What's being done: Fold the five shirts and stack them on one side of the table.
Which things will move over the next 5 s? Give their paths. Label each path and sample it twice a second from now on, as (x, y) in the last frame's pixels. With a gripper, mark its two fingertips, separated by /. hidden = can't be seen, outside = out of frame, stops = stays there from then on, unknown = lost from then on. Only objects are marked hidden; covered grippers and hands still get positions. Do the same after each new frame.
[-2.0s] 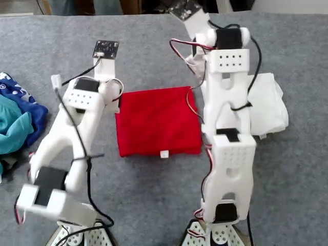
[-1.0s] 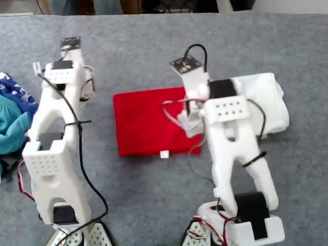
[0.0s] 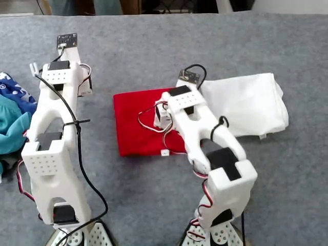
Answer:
folded red shirt: (158, 122) (156, 121) (153, 116) (174, 93) (225, 84) (245, 94) (249, 102) stops
teal T-shirt: (7, 125) (7, 125) (7, 125) (7, 125) (7, 125) (7, 125) (7, 125) (7, 125) (7, 125) (8, 126) (14, 130)
left gripper: (76, 100)/(85, 99) (76, 100)/(85, 99) (76, 100)/(85, 99) (76, 100)/(85, 99) (76, 100)/(85, 99) (77, 105)/(87, 104) (78, 105)/(87, 104) (78, 105)/(87, 104) outside outside (8, 111)/(13, 109)
right gripper: (176, 136)/(189, 120) (177, 131)/(184, 124) (175, 115)/(180, 112) (196, 90)/(201, 88) (244, 83)/(249, 83) (267, 91)/(274, 91) (274, 96)/(286, 95) (260, 88)/(274, 88) (243, 84)/(258, 85) (236, 65)/(251, 64) (221, 48)/(236, 45)

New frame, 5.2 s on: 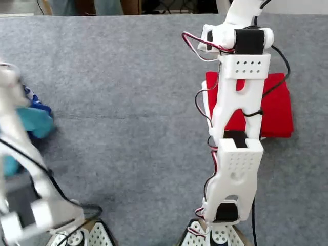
teal T-shirt: (18, 133) (83, 153) (86, 153) (89, 154) (97, 154) (122, 154) (133, 157) (135, 158) stops
left gripper: (8, 111)/(13, 109) (103, 183)/(108, 186) (74, 181)/(78, 181) (44, 178)/(49, 176) (22, 174)/(27, 171) (28, 158)/(37, 150) (30, 140)/(46, 128) (29, 138)/(48, 127) (33, 138)/(55, 125) (47, 143)/(66, 129) (51, 140)/(71, 127)
right gripper: (211, 45)/(225, 41) (227, 44)/(241, 41) (190, 73)/(201, 71) (153, 103)/(161, 100) (134, 129)/(140, 126) (177, 143)/(182, 141) (193, 157)/(199, 155) (197, 155)/(206, 150) (201, 146)/(215, 137) (181, 115)/(195, 105) (183, 112)/(197, 103)

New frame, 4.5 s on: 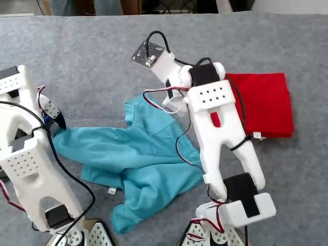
teal T-shirt: (136, 159) (136, 159) (136, 159) (136, 159) (136, 159) (136, 159) (133, 159) (125, 160) (117, 160) stops
left gripper: (47, 143)/(66, 129) (51, 140)/(71, 127) (55, 137)/(76, 125) (51, 135)/(71, 122) (49, 135)/(68, 122) (53, 136)/(65, 127) (49, 137)/(54, 134) (32, 145)/(36, 142) (15, 154)/(19, 151) (17, 158)/(21, 155) (22, 159)/(26, 156)
right gripper: (181, 115)/(195, 105) (183, 112)/(197, 103) (185, 110)/(199, 100) (185, 110)/(199, 100) (185, 110)/(199, 100) (185, 110)/(199, 100) (177, 109)/(191, 100) (156, 107)/(170, 98) (134, 105)/(148, 96) (127, 105)/(137, 99) (129, 103)/(134, 101)

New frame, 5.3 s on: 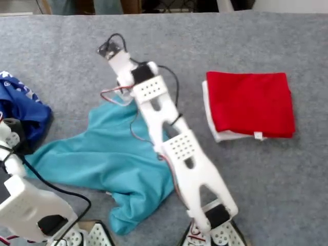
teal T-shirt: (116, 160) (125, 133) (134, 106) (142, 95) (145, 133) (136, 127) (121, 105) (123, 105) (126, 119) (130, 123) (133, 114)
left gripper: (22, 159)/(26, 156) outside outside outside outside (7, 117)/(10, 115) (24, 68)/(29, 66) (40, 75)/(45, 73) (48, 101)/(52, 99) (42, 116)/(47, 114) (19, 116)/(21, 114)
right gripper: (129, 99)/(134, 97) (162, 64)/(171, 62) (195, 28)/(207, 28) (228, 0)/(244, 0) (228, 1)/(243, 0) (179, 0)/(188, 0) (153, 1)/(160, 0) (160, 3)/(167, 1) (172, 64)/(178, 61) (187, 82)/(194, 80) (208, 37)/(218, 36)

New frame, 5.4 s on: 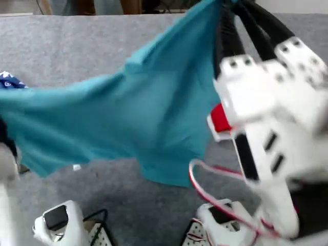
teal T-shirt: (136, 107) (147, 122) (158, 137) (163, 127) (141, 136) (131, 119) (125, 108) (126, 115) (130, 131) (135, 135) (137, 137)
left gripper: (0, 115)/(0, 114) outside outside outside (0, 161)/(1, 160) (21, 108)/(25, 106) (35, 78)/(41, 76) (44, 96)/(49, 94) (56, 130)/(62, 128) (60, 149)/(65, 147) (59, 160)/(64, 159)
right gripper: (224, 1)/(237, 0) (253, 7)/(266, 7) (281, 14)/(296, 14) (266, 6)/(283, 7) (221, 0)/(238, 0) (183, 0)/(194, 0) (165, 2)/(173, 1) (175, 24)/(181, 22) (179, 65)/(185, 63) (183, 87)/(189, 85) (196, 109)/(202, 106)

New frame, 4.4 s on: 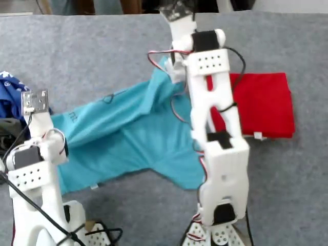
teal T-shirt: (134, 134) (138, 136) (135, 139) (132, 142) (149, 129) (165, 124) (155, 136) (126, 121) (122, 113) (125, 121) (130, 137)
left gripper: (60, 146)/(66, 144) (60, 160)/(65, 158) (53, 162)/(58, 161) (46, 165)/(51, 165) outside outside outside (13, 96)/(18, 95) (22, 72)/(28, 71) (36, 88)/(41, 87) (50, 122)/(55, 120)
right gripper: (180, 83)/(186, 80) (195, 106)/(201, 103) (201, 122)/(207, 120) (207, 139)/(213, 136) (257, 65)/(267, 65) (301, 9)/(315, 12) (277, 16)/(288, 18) (208, 7)/(217, 6) (195, 6)/(202, 4) (192, 35)/(198, 32) (186, 88)/(192, 85)

